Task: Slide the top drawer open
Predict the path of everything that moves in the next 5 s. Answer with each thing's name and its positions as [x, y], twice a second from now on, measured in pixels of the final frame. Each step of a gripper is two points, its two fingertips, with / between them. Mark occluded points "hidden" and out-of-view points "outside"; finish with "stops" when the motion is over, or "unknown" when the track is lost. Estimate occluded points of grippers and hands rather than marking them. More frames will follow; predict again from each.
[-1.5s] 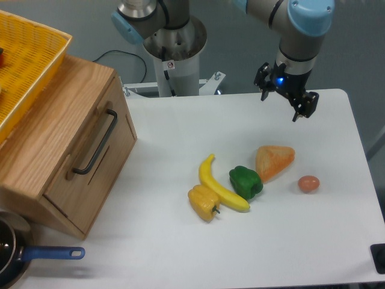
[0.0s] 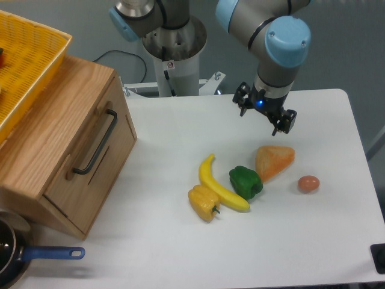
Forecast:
gripper: [274, 131]/[244, 113] [255, 141]/[222, 127] [226, 146]/[193, 134] [200, 146]/[166, 134] [181, 148]/[146, 136] [163, 149]/[128, 136] [151, 149]/[116, 135] [148, 149]/[113, 135] [143, 149]/[107, 134] [138, 150]/[103, 134] [138, 151]/[103, 136]

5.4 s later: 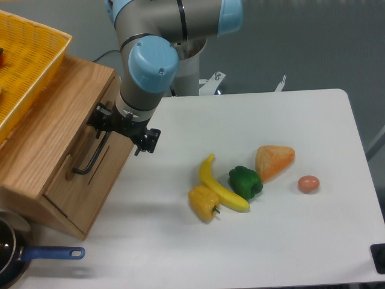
wooden drawer with black handle: [41, 138] [41, 138] [41, 138] [41, 138] [41, 138] [42, 139] [49, 141] [56, 143] [62, 145] [67, 147] [73, 149]
gripper: [136, 151]/[101, 136] [136, 152]/[100, 136] [136, 152]/[101, 136] [137, 153]/[101, 137] [138, 153]/[103, 138] [140, 153]/[104, 138] [147, 155]/[112, 140] [156, 158]/[120, 144] [161, 161]/[126, 147] [167, 160]/[131, 148] [173, 162]/[136, 150]

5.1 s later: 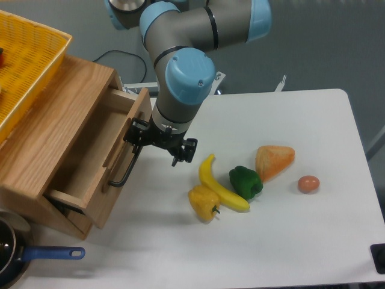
wooden drawer with black handle: [74, 149] [80, 151] [86, 153] [93, 155] [99, 157] [104, 159] [109, 161] [115, 162] [118, 163] stops
gripper: [173, 162]/[137, 150] [183, 162]/[146, 151] [187, 164]/[151, 153] [195, 164]/[159, 154] [203, 163]/[166, 155] [207, 162]/[171, 153] [216, 162]/[179, 153] [221, 164]/[185, 155] [225, 162]/[189, 154] [228, 162]/[192, 153] [229, 163]/[192, 153]

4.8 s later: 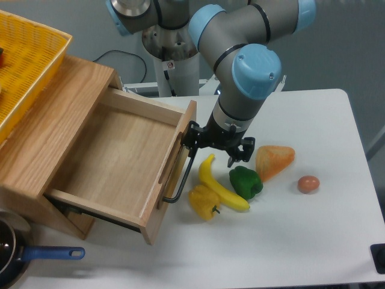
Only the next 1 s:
gripper: [229, 163]/[193, 153] [226, 160]/[189, 150] [225, 152]/[188, 143]

